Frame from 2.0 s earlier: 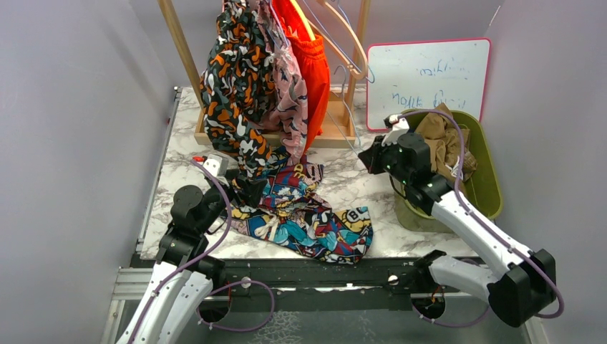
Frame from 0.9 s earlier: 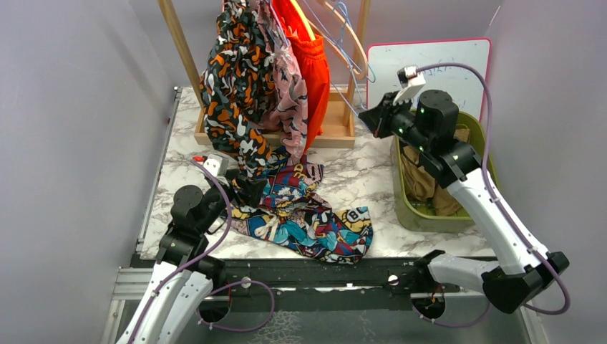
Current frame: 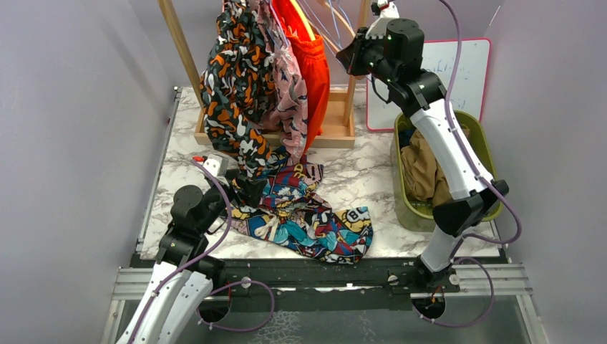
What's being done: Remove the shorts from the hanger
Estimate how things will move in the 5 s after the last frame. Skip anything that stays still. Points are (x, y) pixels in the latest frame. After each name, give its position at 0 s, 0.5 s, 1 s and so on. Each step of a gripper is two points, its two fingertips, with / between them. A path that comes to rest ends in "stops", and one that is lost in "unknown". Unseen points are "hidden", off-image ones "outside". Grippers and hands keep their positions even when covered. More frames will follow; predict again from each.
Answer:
light blue wire hanger: (325, 23) (318, 27) (317, 34) (316, 40) stops
colorful comic-print shorts: (300, 215) (300, 215) (300, 215) (300, 215) (300, 215) (300, 215) (302, 216) (304, 214) (311, 219) (320, 235) (322, 239)
robot's left gripper: (240, 170)/(266, 179) (240, 169)/(266, 179) (240, 169)/(266, 179) (239, 169)/(265, 178) (217, 176)/(246, 176) (203, 181)/(232, 175) stops
robot's right gripper: (337, 55)/(337, 55) (329, 67)/(330, 66) (334, 86)/(351, 82) (331, 179)/(342, 165) (282, 217)/(285, 192) (272, 222)/(274, 197) (281, 217)/(281, 212) (294, 197)/(295, 196) (314, 193)/(314, 192) (323, 241)/(336, 229) (317, 252)/(337, 238)

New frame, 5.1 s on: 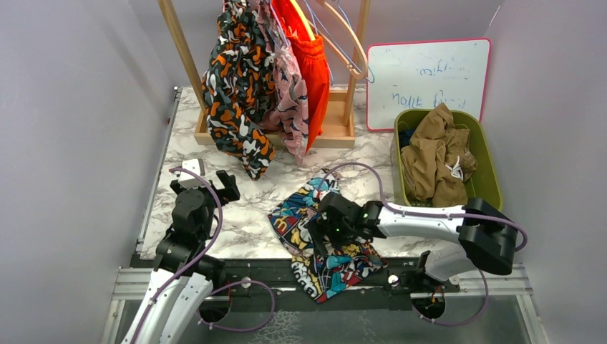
colorful comic-print shorts: (322, 239) (321, 231) (350, 181) (398, 147) (455, 119) (434, 143) stops
robot's right gripper: (316, 250)/(337, 236) (327, 229)/(329, 228) (362, 166)/(363, 166) (416, 129)/(418, 129) (469, 102)/(471, 102) (426, 143)/(428, 143) (413, 149)/(417, 149) (416, 123)/(441, 126) (415, 124)/(428, 126) (409, 132)/(430, 136) (376, 148)/(392, 149)

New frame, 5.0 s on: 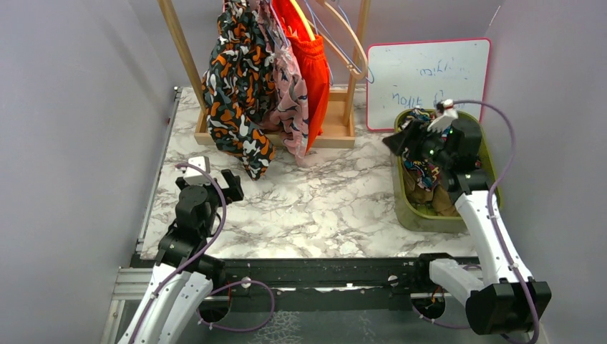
light blue wire hanger: (316, 40) (316, 40) (316, 40) (316, 39) (316, 36) (315, 32) (314, 28) stops
orange shorts: (306, 67) (306, 67) (306, 67) (306, 67) (305, 67) (302, 64) (298, 62) (294, 62) stops
yellow curved hanger: (297, 13) (297, 13) (297, 13) (297, 13) (297, 13) (293, 13) (289, 13) (282, 13) (280, 13) (284, 13) (273, 11)
robot's right gripper: (383, 141)/(399, 143) (340, 195)/(349, 187) (319, 128)/(330, 120) (315, 81)/(328, 78) (313, 74)/(326, 72) (311, 72)/(324, 70) (298, 65)/(312, 61) (294, 62)/(298, 60) (297, 63)/(299, 62) (297, 66)/(307, 62) (287, 56)/(299, 50)

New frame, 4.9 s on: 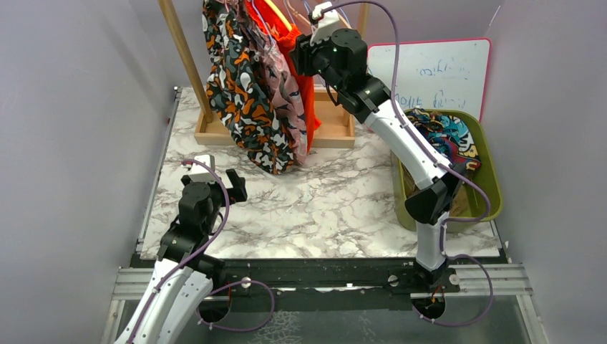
light blue wire hanger: (314, 27) (314, 27) (314, 30) (314, 33) (314, 35) (313, 37) (311, 41) stops
orange shorts: (290, 61) (286, 61) (289, 60) (292, 60) (294, 59) (302, 70) (317, 110) (327, 157) (337, 170) (352, 183) (372, 197)
yellow curved hanger: (274, 11) (268, 11) (278, 11) (286, 10) (288, 7) (298, 20) (314, 74) (335, 151) (349, 164) (362, 165) (372, 164)
robot's left gripper: (214, 181)/(243, 178) (215, 181)/(244, 178) (215, 181)/(244, 178) (216, 181)/(245, 178) (216, 180)/(245, 177) (216, 180)/(245, 177) (215, 179)/(244, 176) (224, 178)/(252, 178) (263, 174)/(283, 181) (297, 167)/(314, 181) (290, 158)/(310, 172)
robot's right gripper: (287, 54)/(300, 49) (288, 56)/(290, 55) (288, 53)/(291, 52) (299, 50)/(301, 49) (298, 43)/(301, 43) (315, 58)/(317, 57) (345, 118)/(347, 117) (360, 199)/(361, 198) (364, 212)/(365, 212) (386, 217)/(387, 216) (408, 212)/(410, 211)

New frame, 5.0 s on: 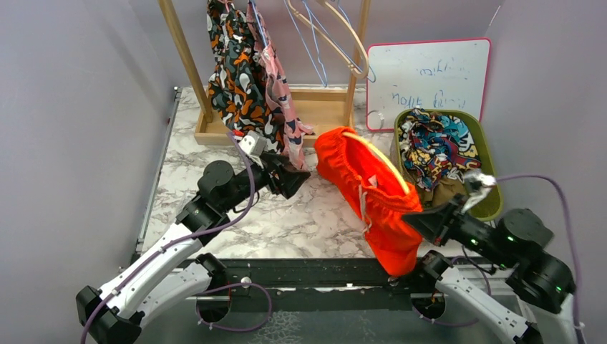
orange shorts: (374, 198) (334, 212) (332, 214) (328, 215) (322, 216) (315, 221) (311, 222) (310, 222) (310, 222) (303, 212) (293, 199)
yellow curved hanger: (373, 163) (316, 195) (313, 197) (307, 199) (294, 197) (281, 194) (273, 195) (271, 196) (270, 196) (261, 190) (253, 183)
robot's left gripper: (289, 157)/(309, 171) (288, 172)/(307, 183) (286, 173)/(301, 177) (295, 178)/(296, 178) (278, 171)/(278, 171) (261, 172)/(261, 172) (254, 176)/(254, 176) (253, 177)/(253, 178) (252, 179)/(253, 179) (236, 174)/(236, 174) (212, 172)/(213, 172)
robot's right gripper: (401, 213)/(402, 212) (349, 223)/(350, 222) (345, 225)/(346, 224) (344, 224)/(344, 222) (336, 201)/(342, 189) (304, 202)/(312, 192) (295, 200)/(302, 192) (296, 204)/(303, 195) (302, 201)/(302, 201) (318, 172)/(318, 172) (300, 163)/(300, 163)

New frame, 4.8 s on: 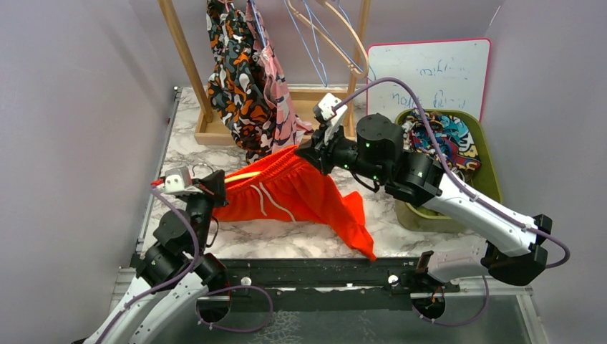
orange shorts: (294, 195) (291, 205) (287, 215) stops
yellow curved hanger: (249, 181) (259, 185) (269, 188) (269, 192) (274, 198) (274, 204) (277, 206) (285, 207) (306, 182) (321, 171) (359, 153)
robot's left gripper: (220, 170)/(220, 170) (222, 179)/(222, 178) (221, 178)/(222, 178) (225, 177)/(226, 177) (232, 177)/(233, 177) (249, 181)/(250, 181) (251, 181)/(251, 181) (248, 176)/(263, 181) (255, 175)/(278, 186) (253, 174)/(277, 186) (249, 172)/(275, 184)
robot's right gripper: (297, 147)/(297, 147) (315, 188)/(315, 188) (324, 198)/(324, 198) (316, 207)/(319, 205) (322, 210)/(332, 198) (305, 219)/(310, 206) (305, 220)/(306, 215) (319, 219)/(319, 218) (352, 213)/(353, 212) (365, 208)/(366, 207) (406, 197)/(407, 196)

